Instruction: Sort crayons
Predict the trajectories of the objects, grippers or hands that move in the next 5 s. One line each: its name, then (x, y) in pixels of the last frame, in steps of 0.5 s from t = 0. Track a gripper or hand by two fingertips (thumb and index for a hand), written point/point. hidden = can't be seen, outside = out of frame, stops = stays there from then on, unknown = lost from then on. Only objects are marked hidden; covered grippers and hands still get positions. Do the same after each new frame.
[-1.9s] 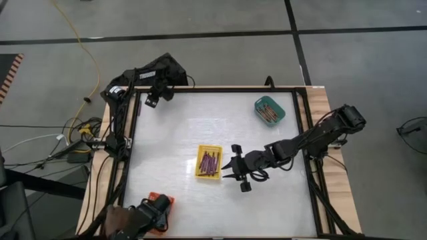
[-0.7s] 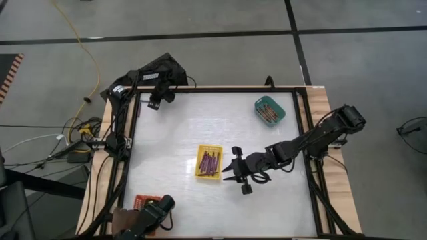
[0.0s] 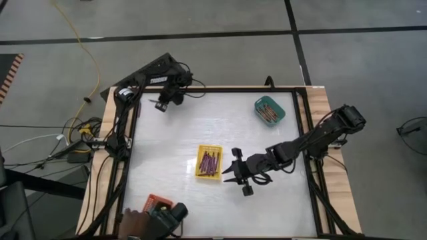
purple crayon: (157, 101) (164, 100) (153, 97) (149, 99) (149, 99) (149, 99) (148, 100) (148, 102) (150, 108) (157, 112) (157, 112)
purple crayon: (139, 110) (139, 110) (139, 110) (139, 110) (139, 110) (139, 110) (139, 113) (139, 124) (144, 126) (149, 127) (154, 128)
orange basket of blue crayons: (155, 215) (159, 215) (159, 217) (159, 217) (159, 217) (160, 215) (159, 218) (157, 225) (157, 229) (161, 236) (161, 236)
left gripper: (159, 103)/(161, 100) (166, 101)/(167, 98) (156, 97)/(156, 94) (155, 100)/(154, 96) (157, 99)/(157, 95) (154, 100)/(153, 96) (153, 102)/(153, 99) (154, 103)/(153, 99) (157, 106)/(156, 102) (164, 108)/(162, 105) (168, 99)/(167, 93)
hand on the left: (146, 223)/(146, 213) (145, 225)/(148, 214) (129, 220)/(131, 209) (124, 225)/(127, 215) (125, 223)/(129, 212) (121, 221)/(124, 211) (122, 222)/(125, 211) (122, 223)/(125, 213) (121, 227)/(123, 217) outside (131, 229)/(134, 219)

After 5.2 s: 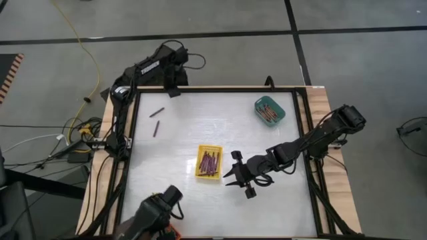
purple crayon: (156, 129) (160, 129) (163, 130) (166, 130) (169, 130) stops
orange basket of blue crayons: (161, 236) (161, 236) (161, 236) (161, 236) (161, 236) (161, 236) (161, 236) (158, 234) (155, 233) (148, 230) (136, 226)
left gripper: (170, 95)/(169, 89) (185, 117)/(185, 110) (187, 143)/(188, 136) (178, 169)/(180, 163) (164, 212)/(166, 207) (154, 235)/(159, 231) (157, 236)/(163, 232) (159, 236)/(165, 232) (162, 236)/(167, 233) (159, 234)/(165, 231) (149, 230)/(155, 227)
right gripper: (223, 177)/(225, 185) (231, 177)/(234, 185) (242, 177)/(244, 185) (249, 179)/(251, 187) (248, 182)/(250, 190) (248, 187)/(251, 195) (249, 189)/(252, 197) stops

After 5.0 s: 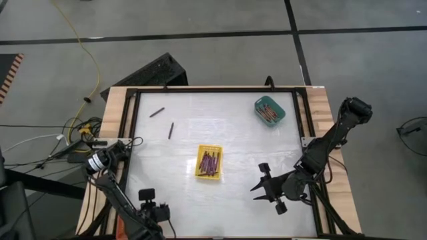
purple crayon: (157, 112) (157, 112) (157, 112) (157, 112) (157, 112) (157, 112) (158, 114) hidden hidden (197, 155) (201, 158)
left gripper: (149, 230)/(155, 227) (148, 229)/(154, 226) (163, 175)/(167, 170) (158, 128)/(164, 123) (156, 116)/(163, 109) (158, 113)/(162, 108) (160, 114)/(163, 111) (173, 128)/(175, 124) (189, 144)/(191, 141) (196, 154)/(198, 149) (197, 149)/(201, 143)
right gripper: (250, 191)/(253, 199) (250, 191)/(253, 199) (250, 193)/(253, 201) (248, 195)/(250, 204) (243, 191)/(245, 199) (240, 188)/(243, 196) (241, 188)/(243, 197) (245, 194)/(248, 202) (250, 201)/(253, 210) (253, 205)/(255, 213) (251, 188)/(252, 196)

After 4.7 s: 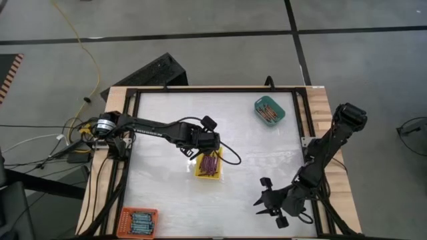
purple crayon: (197, 155) (204, 161) stops
purple crayon: (263, 115) (263, 115) hidden hidden hidden (265, 111) (265, 111) (264, 108) (240, 127) (225, 143) (219, 154)
left gripper: (197, 156)/(199, 151) (197, 145)/(202, 138) (186, 133)/(194, 128) (173, 131)/(183, 128) (170, 134)/(180, 131) (169, 135)/(180, 133) (169, 136)/(180, 134) (168, 137)/(179, 135) (162, 138)/(173, 136) (161, 138)/(171, 135) (164, 136)/(173, 132)
right gripper: (253, 205)/(256, 213) (249, 176)/(249, 185) (246, 138)/(244, 135) (257, 123)/(254, 116) (261, 119)/(258, 114) (264, 113)/(261, 109) (265, 112)/(263, 109) (264, 109)/(262, 106) (244, 129)/(243, 126) (229, 145)/(230, 143) (222, 154)/(223, 154)

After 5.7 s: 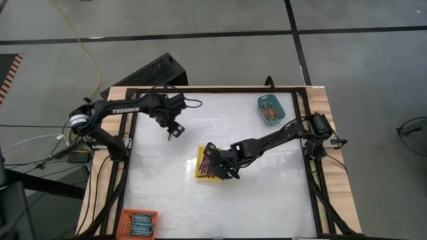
purple crayon: (171, 132) (167, 132) (167, 133) (169, 134) hidden hidden hidden hidden (210, 165) stops
left gripper: (167, 133)/(176, 127) (166, 132)/(171, 128) (167, 132)/(171, 130) (179, 137)/(182, 136) (192, 154)/(195, 152) (199, 166)/(203, 162) (199, 165)/(203, 159) (194, 160)/(196, 151) (188, 155)/(189, 144) (178, 155)/(179, 144) (168, 155)/(168, 145)
right gripper: (213, 166)/(213, 169) (214, 168)/(215, 173) (217, 170)/(219, 176) (225, 175)/(228, 182) (237, 183)/(240, 189) (244, 185)/(247, 192) (251, 175)/(254, 183) (259, 160)/(261, 169) (268, 144)/(268, 154) (274, 136)/(273, 145) (280, 128)/(279, 135)

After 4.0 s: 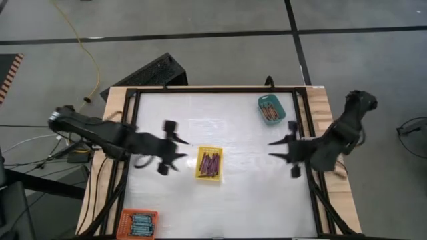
left gripper: (188, 155)/(189, 144) (178, 155)/(179, 144) (168, 155)/(168, 145) (165, 149)/(165, 140) (165, 143)/(163, 134) stops
right gripper: (268, 144)/(268, 154) (274, 136)/(273, 145) (280, 128)/(279, 135) (276, 125)/(273, 131) (274, 123)/(271, 128) stops

